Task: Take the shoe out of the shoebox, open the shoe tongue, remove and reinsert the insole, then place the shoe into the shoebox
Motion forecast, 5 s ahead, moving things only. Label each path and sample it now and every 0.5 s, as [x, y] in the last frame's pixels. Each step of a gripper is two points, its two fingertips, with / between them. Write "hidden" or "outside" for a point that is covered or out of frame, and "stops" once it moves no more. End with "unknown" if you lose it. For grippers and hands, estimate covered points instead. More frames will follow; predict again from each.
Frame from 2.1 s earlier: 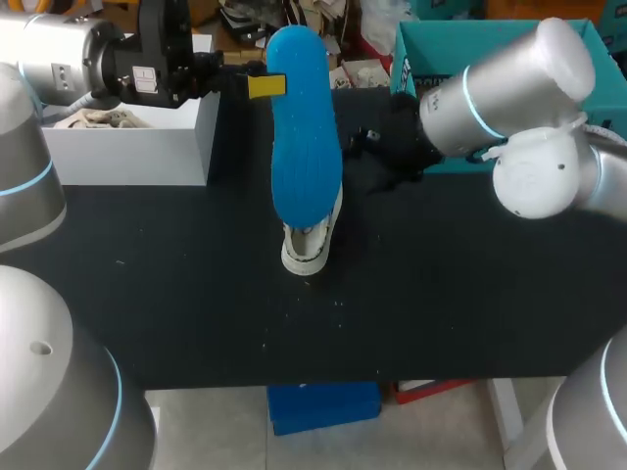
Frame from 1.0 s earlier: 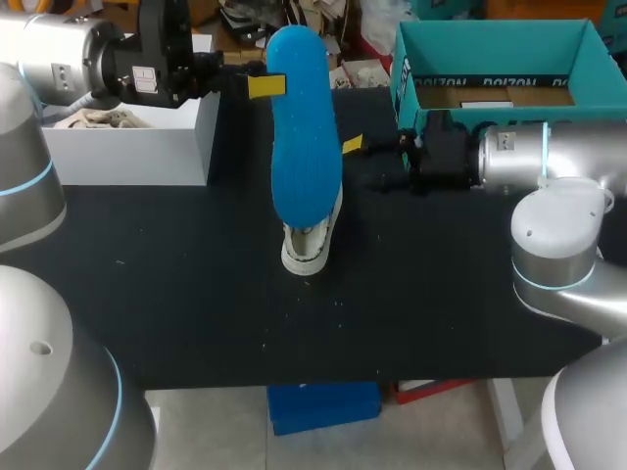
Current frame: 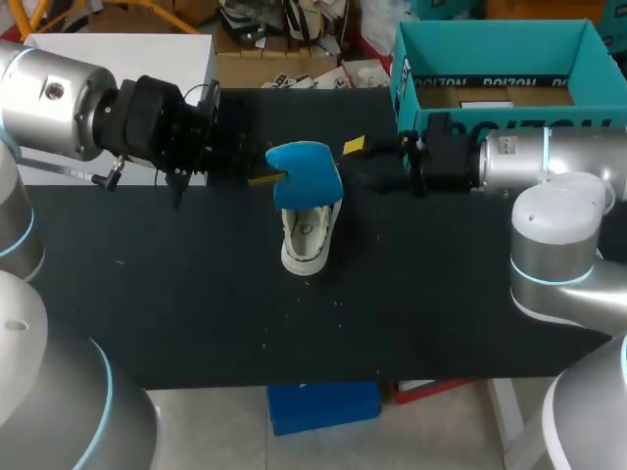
white insole with blue underside: [306, 175] [310, 210] [313, 244] [287, 289] [293, 294] [294, 270] [295, 246] [297, 219] [300, 200] stops
robot's left gripper: [289, 164]/[288, 167] [287, 174]/[285, 177] [291, 267]/[290, 270] [263, 326]/[262, 327] [266, 336]/[265, 338] [276, 339]/[276, 340] [275, 305]/[275, 306] [284, 256]/[284, 256] [288, 236]/[288, 237] stops
robot's right gripper: [344, 150]/[356, 179] [344, 150]/[356, 179] [344, 150]/[356, 178] [344, 150]/[356, 178] [344, 150]/[356, 178] [344, 150]/[356, 178] [344, 150]/[356, 178] [344, 150]/[355, 178] [344, 150]/[355, 178] [334, 168]/[338, 196] [313, 172]/[322, 199]

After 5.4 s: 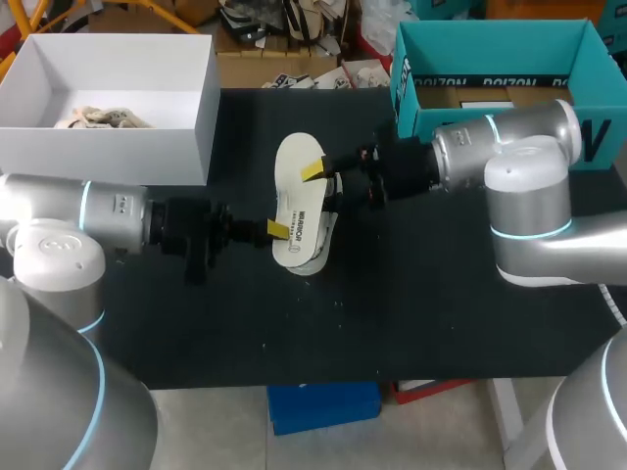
robot's left gripper: [288, 235]/[287, 236] [288, 235]/[287, 236] [288, 235]/[287, 236] [287, 236]/[286, 238] [287, 230]/[264, 244] [290, 231]/[249, 236] [299, 230]/[247, 228] [313, 224]/[256, 220] [319, 211]/[262, 208] [319, 183]/[264, 179] [320, 138]/[268, 135]
robot's right gripper: [301, 177]/[311, 205] [295, 180]/[304, 210] [298, 193]/[302, 204] stops

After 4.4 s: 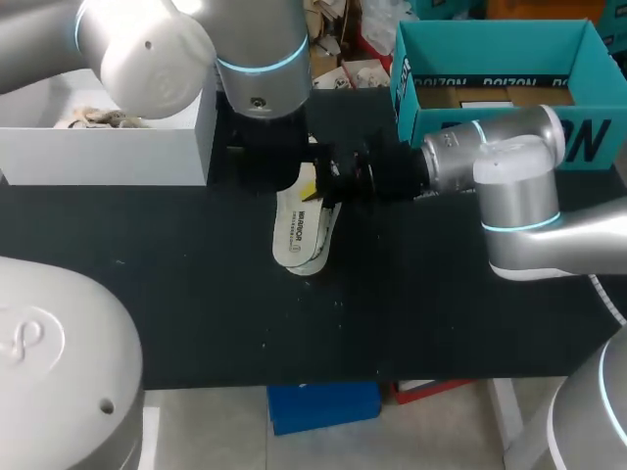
robot's left gripper: [319, 195]/[264, 192] [320, 149]/[268, 146] [323, 115]/[273, 112] [332, 115]/[284, 112] [334, 141]/[282, 137] [333, 177]/[278, 173] [323, 195]/[265, 191] [318, 193]/[263, 195] [292, 197]/[248, 209] [277, 194]/[251, 219] [276, 195]/[256, 223]

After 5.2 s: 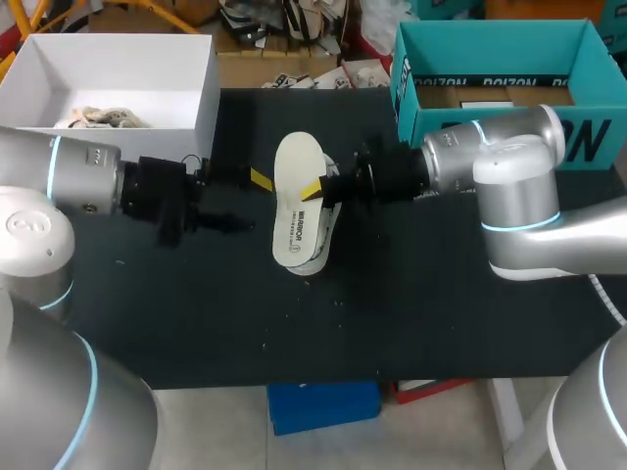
white insole with blue underside: [300, 200] [300, 200] [300, 200] [300, 200] [297, 202] [280, 215] [254, 232] [226, 249] [220, 256] [216, 262] [216, 262]
robot's left gripper: [270, 189]/[256, 222] [279, 181]/[271, 216] [290, 187]/[287, 207] [296, 187]/[295, 198] [296, 190]/[296, 191] [290, 199]/[290, 201] [255, 222]/[254, 224] [223, 238]/[223, 241] [220, 245]/[219, 247] [223, 250]/[222, 252] [223, 249]/[222, 251]
robot's right gripper: [299, 198]/[300, 199] [299, 198]/[300, 199] [299, 198]/[300, 199] [299, 198]/[300, 199] [300, 198]/[300, 200] [305, 178]/[317, 202] [294, 173]/[319, 193] [290, 167]/[318, 182] [289, 167]/[317, 182] [275, 187]/[307, 182] [267, 192]/[301, 178]

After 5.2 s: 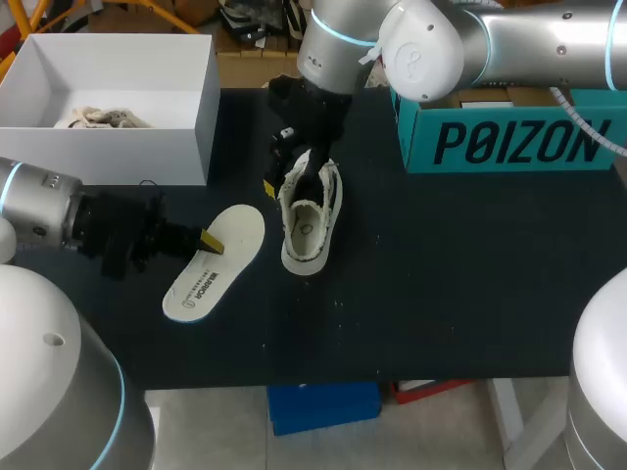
white insole with blue underside: [216, 262] [216, 267] [217, 270] [225, 273] stops
robot's left gripper: [221, 250]/[221, 252] [220, 255]/[220, 257] [223, 257]/[222, 258] [232, 258]/[231, 259] stops
robot's right gripper: [271, 195]/[304, 179] [271, 208]/[298, 175] [271, 224]/[289, 181] [283, 234]/[298, 190] [289, 238]/[304, 194] [294, 230]/[305, 200] [297, 222]/[305, 197] [305, 206]/[305, 204] [306, 201]/[306, 201] [310, 184]/[310, 184] [306, 162]/[306, 162]

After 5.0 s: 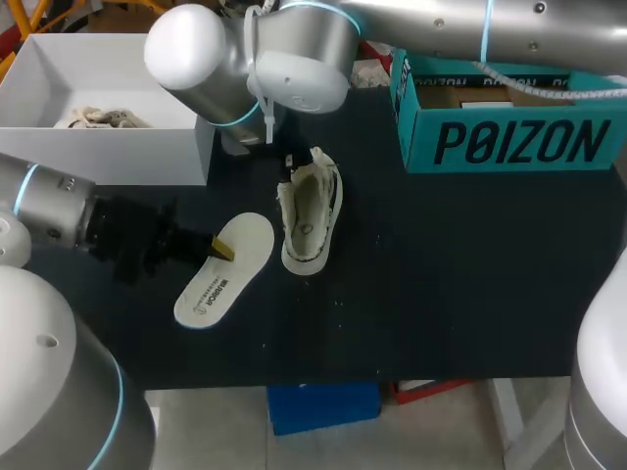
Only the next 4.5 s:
robot's right gripper: [306, 162]/[306, 162] [302, 143]/[302, 143] [303, 157]/[304, 142] [294, 205]/[305, 159] [293, 224]/[308, 179] [300, 230]/[316, 187] [311, 215]/[319, 195] [315, 198]/[315, 197] [315, 179]/[315, 179] [314, 158]/[314, 157]

